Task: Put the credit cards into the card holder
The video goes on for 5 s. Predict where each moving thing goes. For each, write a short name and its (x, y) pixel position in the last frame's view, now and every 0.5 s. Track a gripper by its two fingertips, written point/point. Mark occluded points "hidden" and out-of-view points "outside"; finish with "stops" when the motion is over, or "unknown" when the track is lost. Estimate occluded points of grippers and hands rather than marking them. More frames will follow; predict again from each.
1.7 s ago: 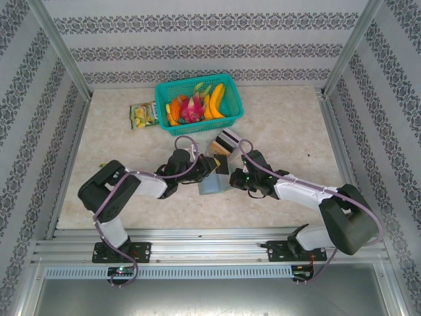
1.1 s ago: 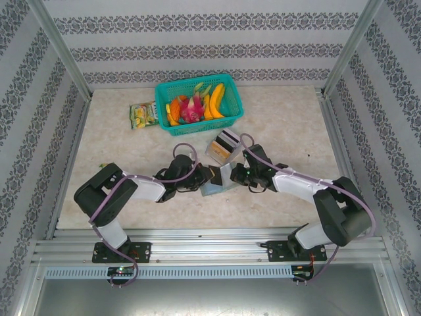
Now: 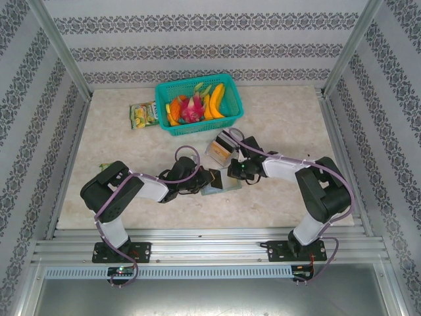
black credit card: (216, 179) (219, 179) (221, 179) (222, 181) (224, 183) (224, 184) (224, 184) (224, 184) (226, 182) (224, 184) (223, 184)
pale green card holder wallet: (220, 180) (222, 181) (223, 183) (225, 183) stops
robot's left gripper: (213, 178)/(213, 178) (213, 178)/(213, 178) (219, 178)/(220, 178) (221, 181)/(221, 181) (225, 183)/(225, 183) (221, 184)/(222, 183) (221, 183)/(221, 183) (222, 183)/(222, 183) (224, 183)/(225, 182) (222, 183)/(222, 182) (221, 183)/(221, 183)
robot's right gripper: (230, 174)/(231, 174) (232, 177)/(233, 177) (234, 178)/(236, 178) (239, 180)/(240, 180) stops

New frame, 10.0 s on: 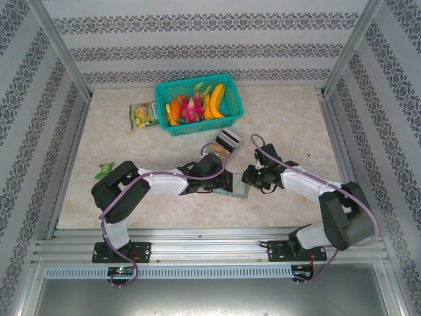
black credit card: (227, 181) (228, 181) (228, 182) (221, 174) (220, 165) (224, 161) (229, 169) (234, 178) (232, 179) (231, 180) (229, 181)
robot's left gripper: (225, 181)/(226, 181) (227, 181)/(228, 181) (226, 181)/(226, 181) (217, 172)/(218, 172) (216, 164)/(216, 164) (222, 160)/(222, 159) (211, 170)/(217, 164) (206, 177)/(214, 173) (208, 182)/(215, 180) stops
robot's right gripper: (245, 180)/(248, 181) (245, 183)/(245, 183) (245, 183)/(245, 183) (244, 180)/(248, 182) (234, 160)/(242, 165) (227, 159)/(229, 160) (233, 165)/(233, 165) (237, 177)/(237, 177) (235, 176)/(235, 176) (234, 176)/(234, 176) (234, 180)/(234, 180)

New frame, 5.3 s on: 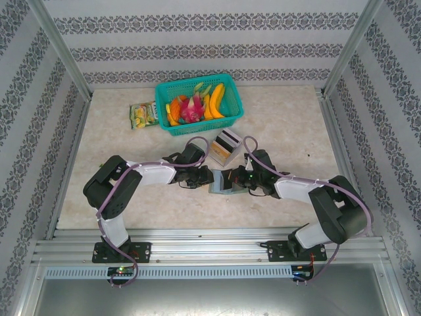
robot's left gripper: (209, 182)/(212, 181) (210, 183)/(212, 182) (211, 184)/(214, 183) (211, 184)/(213, 183) (211, 184)/(214, 183) (211, 184)/(214, 183) (211, 184)/(213, 183) (210, 181)/(213, 180) (215, 180)/(220, 178) (215, 182)/(222, 179) (206, 161)/(212, 157)
robot's right gripper: (230, 178)/(230, 178) (228, 178)/(228, 178) (227, 178)/(227, 178) (225, 178)/(228, 179) (229, 180)/(234, 182) (229, 183)/(230, 183) (227, 180)/(230, 182) (233, 178)/(238, 179) (236, 181)/(241, 183) (235, 178)/(241, 179) (227, 151)/(233, 151)

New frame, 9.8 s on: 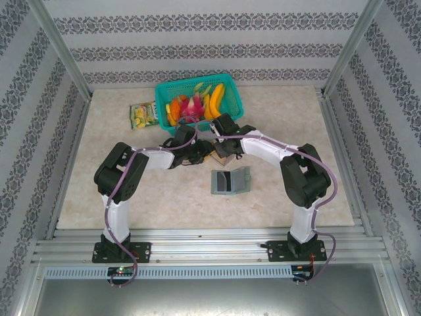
robot's left gripper: (210, 154)/(214, 150) (207, 155)/(212, 150) (203, 156)/(209, 149) (203, 155)/(207, 149) (202, 156)/(206, 151) (202, 156)/(206, 151) (202, 157)/(206, 151) (202, 157)/(207, 152) (202, 157)/(207, 152) (202, 156)/(207, 151) (203, 151)/(209, 144)

